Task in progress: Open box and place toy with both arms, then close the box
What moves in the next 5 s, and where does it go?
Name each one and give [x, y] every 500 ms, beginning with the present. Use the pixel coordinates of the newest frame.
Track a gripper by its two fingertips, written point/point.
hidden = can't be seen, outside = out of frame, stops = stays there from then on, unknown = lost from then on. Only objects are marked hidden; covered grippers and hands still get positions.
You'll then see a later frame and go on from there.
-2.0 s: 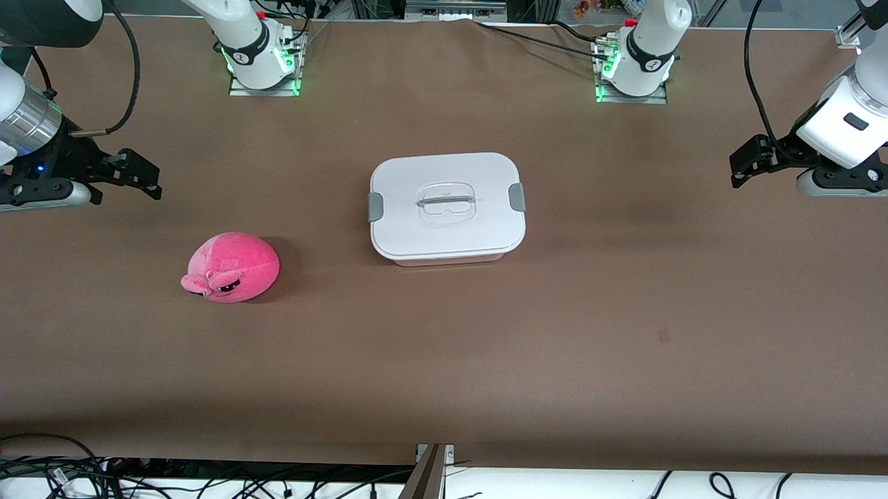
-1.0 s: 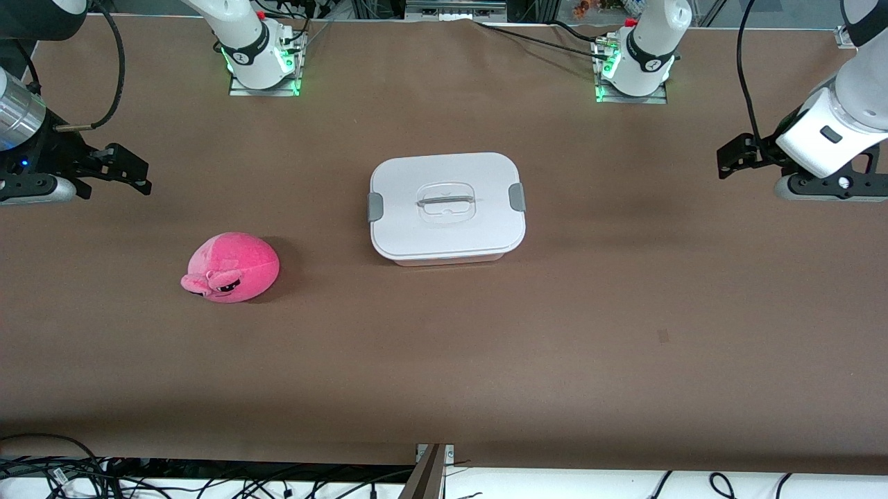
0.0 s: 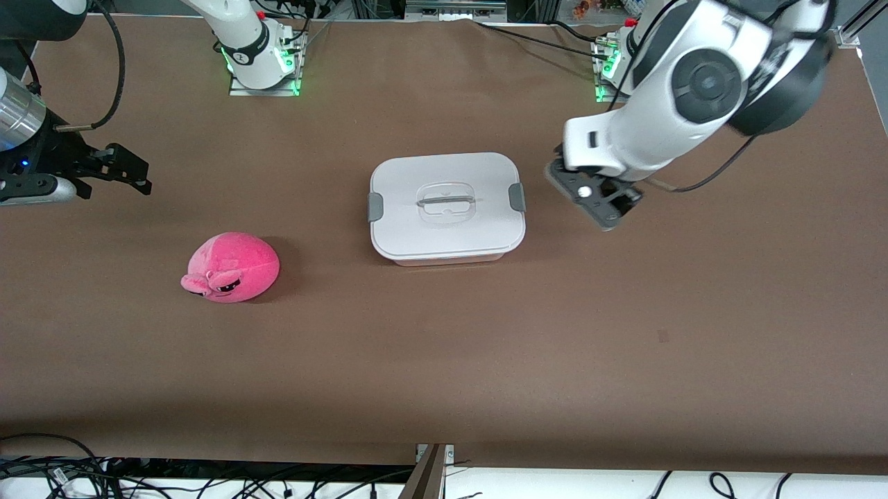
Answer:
white box lid with handle: [447, 205] [447, 205] [447, 205] [447, 205] [457, 197] [475, 183] [493, 169] [562, 164] [686, 175] [758, 185] [757, 187]
pink plush toy: [232, 268] [232, 268] [232, 268] [232, 268] [232, 268] [232, 268] [232, 268] [232, 268] [232, 268] [230, 269] [250, 261]
robot's left gripper: [562, 170]/[598, 205] [484, 185]/[500, 226] [460, 192]/[471, 230] [450, 187]/[457, 218] [451, 197]/[454, 209] [449, 196]/[450, 199] [470, 169]/[470, 172] [564, 152]/[565, 156] [717, 175]/[718, 179] [761, 184]/[762, 188] [758, 187]/[759, 191]
robot's right gripper: [91, 193]/[147, 190] [91, 194]/[147, 190] [91, 194]/[147, 190] [92, 194]/[147, 190] [93, 193]/[148, 189] [107, 195]/[160, 190] [146, 235]/[193, 226] [184, 261]/[225, 253] [202, 259]/[230, 254] [211, 260]/[213, 259] [209, 255]/[211, 254]

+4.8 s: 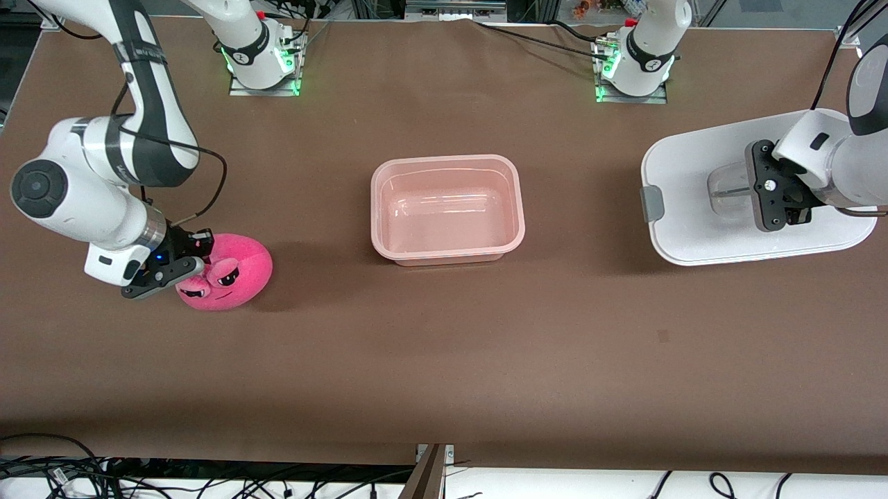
white box lid with handle: [759, 187] [754, 188] [749, 187] [745, 183] [740, 180] [735, 179] [731, 180] [730, 180] [724, 185] [661, 192] [573, 198]
pink plush toy: [225, 272] [289, 245] [352, 220] [400, 207] [420, 209] [428, 215] [447, 216] [460, 213] [462, 212] hidden hidden
robot's left gripper: [762, 186]/[762, 190] [756, 187]/[757, 191] [751, 186]/[751, 190] [748, 183]/[748, 186] [745, 178]/[745, 182] [739, 177]/[739, 181] [735, 181]/[735, 185] [735, 182]/[735, 185] [732, 184]/[733, 188] [644, 175]/[643, 179] [518, 204]/[517, 207]
robot's right gripper: [203, 262]/[205, 261] [252, 246]/[254, 243] [337, 206]/[338, 203] [403, 180]/[403, 178] [412, 194]/[412, 191] [421, 215]/[421, 209] [439, 241]/[446, 210] [455, 243]/[467, 209] [375, 241]/[402, 204] [255, 235]/[297, 200] [124, 188]/[180, 163]

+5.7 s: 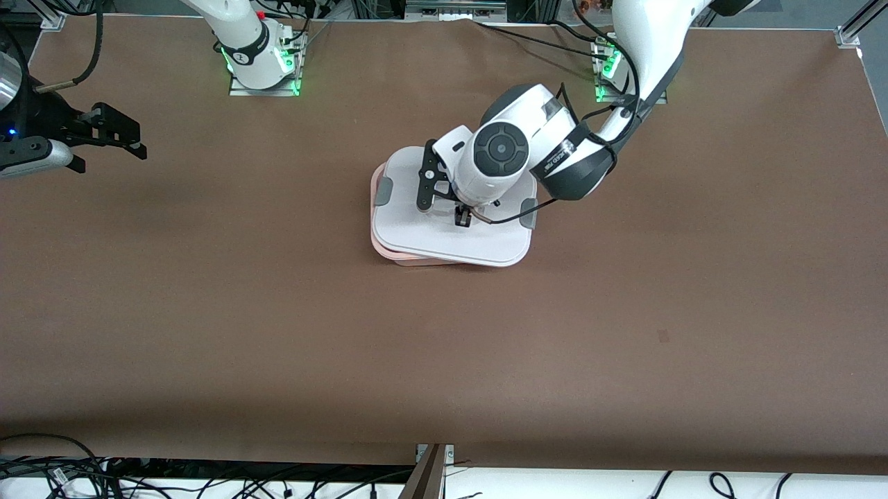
robot's left gripper: [460, 200]/[460, 203] [459, 198]/[458, 201] [454, 203]/[454, 206] [454, 200]/[454, 203] [453, 199]/[453, 202] [451, 203]/[452, 206] [451, 201]/[452, 204] [452, 198]/[452, 201] [466, 177]/[468, 201] [554, 163]/[583, 205] [675, 205]/[726, 239]

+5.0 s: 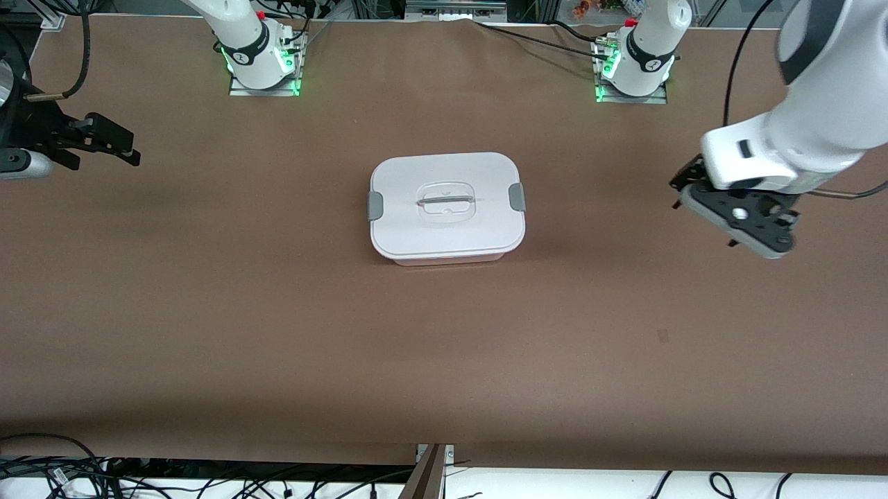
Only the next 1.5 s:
robot's left gripper: [679, 205]/[730, 239] [731, 187]/[790, 195] [744, 179]/[800, 179] [740, 182]/[795, 181]

